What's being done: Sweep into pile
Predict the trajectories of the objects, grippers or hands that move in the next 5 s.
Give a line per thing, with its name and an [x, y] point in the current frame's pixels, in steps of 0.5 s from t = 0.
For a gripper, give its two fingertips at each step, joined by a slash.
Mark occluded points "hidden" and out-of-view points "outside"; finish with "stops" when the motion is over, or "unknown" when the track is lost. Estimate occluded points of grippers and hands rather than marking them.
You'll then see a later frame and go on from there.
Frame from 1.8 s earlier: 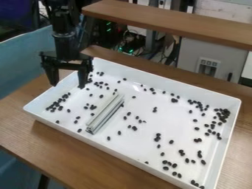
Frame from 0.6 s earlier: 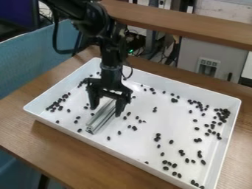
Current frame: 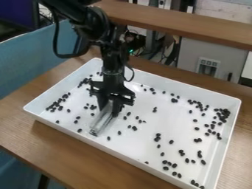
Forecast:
silver aluminium bar: [106, 115] [118, 118] [160, 118] [201, 118] [224, 122] [217, 123] [214, 123] [217, 122] [200, 121] [145, 107] [87, 100]
black beans: [146, 117] [146, 117] [146, 117] [146, 117] [146, 117] [146, 117] [146, 117] [146, 117] [145, 117] [137, 116] [126, 114]
black robot gripper: [102, 111]/[115, 116] [115, 114]/[127, 120] [156, 115]/[170, 120] [197, 116]/[213, 120] [219, 120]/[235, 124] [212, 120]/[229, 124] [209, 120]/[225, 123] [210, 121]/[228, 123] [193, 120]/[209, 123] [140, 105]/[154, 108] [82, 98]/[95, 101]

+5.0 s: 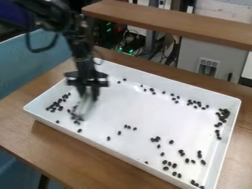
silver aluminium bar: [87, 100] [81, 101] [122, 92] [167, 105] [183, 114] [193, 117] [201, 116] [169, 107] [132, 97] [98, 95] [84, 92]
black beans: [126, 114] [123, 113] [122, 113] [122, 113] [122, 113] [122, 113] [122, 112] [119, 111] [114, 110] [110, 110] [108, 109]
black robot gripper: [82, 98]/[95, 101] [76, 98]/[89, 102] [119, 88]/[130, 94] [167, 103]/[176, 111] [183, 112]/[191, 120] [193, 115]/[200, 124] [201, 114]/[208, 122] [168, 103]/[177, 110] [130, 92]/[140, 99] [96, 90]/[107, 95] [81, 88]/[93, 93]

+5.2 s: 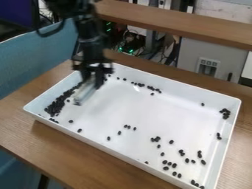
silver aluminium bar: [89, 88] [137, 103] [190, 137] [210, 143] [187, 138] [163, 133] [140, 128] [94, 116] [73, 108] [90, 103] [108, 99]
black beans: [108, 109] [108, 109] [108, 109] [108, 109] [106, 108] [104, 106] [102, 105] [94, 102] [89, 101] stops
black robot gripper: [85, 84]/[98, 89] [133, 99]/[147, 103] [183, 133]/[200, 136] [203, 138]/[221, 142] [181, 133]/[197, 138] [159, 128]/[173, 134] [137, 123]/[150, 130] [95, 111]/[107, 117] [76, 102]/[87, 108] [90, 98]/[102, 104] [105, 95]/[116, 100]

